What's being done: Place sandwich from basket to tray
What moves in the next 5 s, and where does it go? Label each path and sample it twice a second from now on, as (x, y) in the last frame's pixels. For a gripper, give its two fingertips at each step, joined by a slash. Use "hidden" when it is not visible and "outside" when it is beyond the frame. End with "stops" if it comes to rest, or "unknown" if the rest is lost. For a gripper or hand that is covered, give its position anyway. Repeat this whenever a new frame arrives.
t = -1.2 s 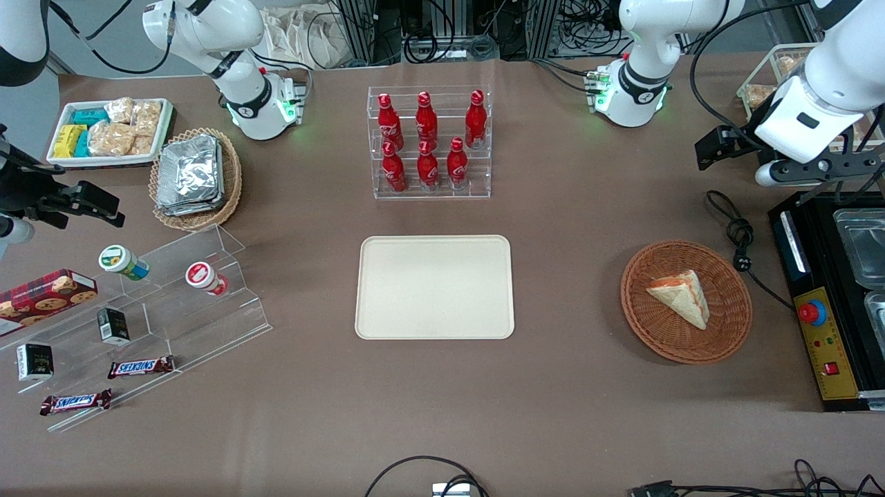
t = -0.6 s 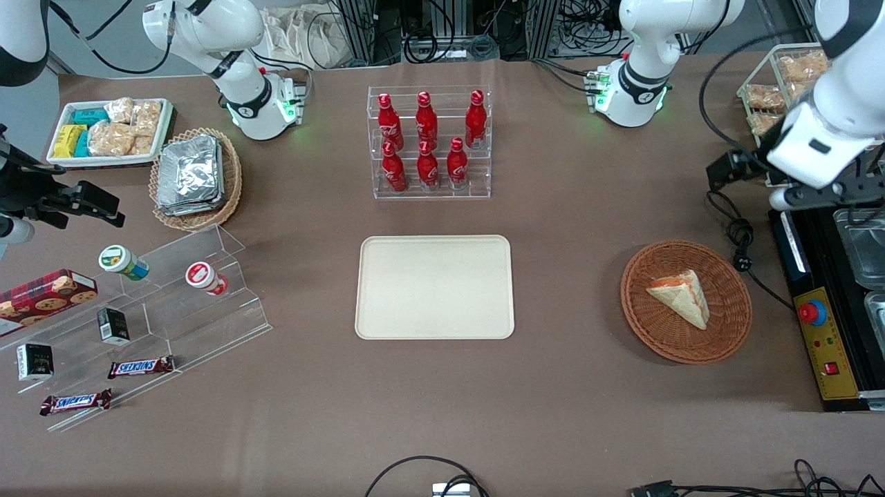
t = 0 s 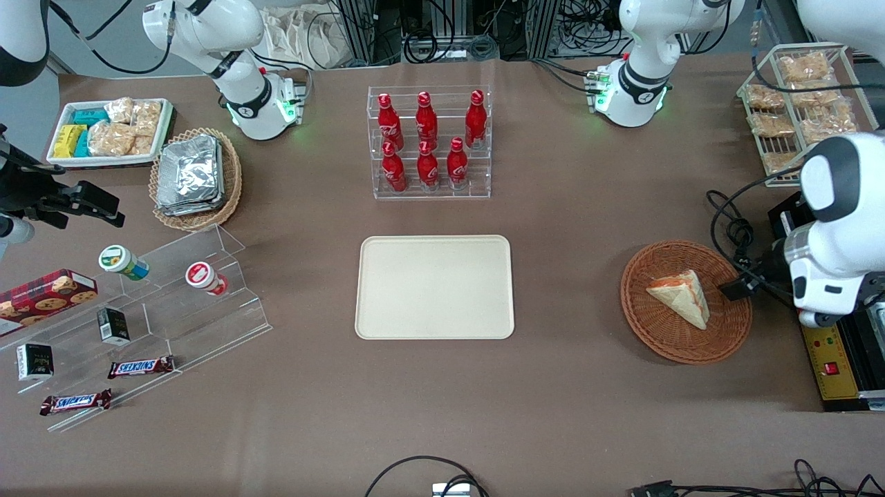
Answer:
wrapped triangular sandwich: (682, 297) (682, 297) (682, 298) (679, 297) (689, 293) (637, 291) (560, 294) (502, 298) (494, 298) stops
gripper: (724, 287)/(758, 262) (691, 298)/(716, 270) (673, 296)/(695, 269) (668, 291)/(678, 280) (688, 281)/(696, 275) (638, 270)/(647, 269) (540, 271)/(549, 271) (502, 280)/(510, 280) (492, 281)/(500, 280) (483, 283)/(507, 282) (487, 294)/(528, 289)

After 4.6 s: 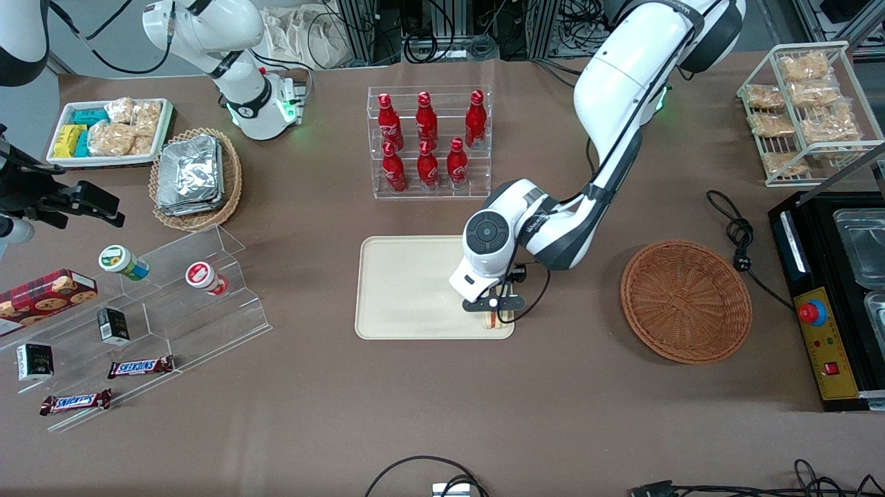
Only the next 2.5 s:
gripper: (481, 284)/(508, 283) (494, 297)/(536, 292) (629, 292)/(677, 286) (681, 197)/(735, 191) (680, 171)/(736, 166) (681, 183)/(736, 177)

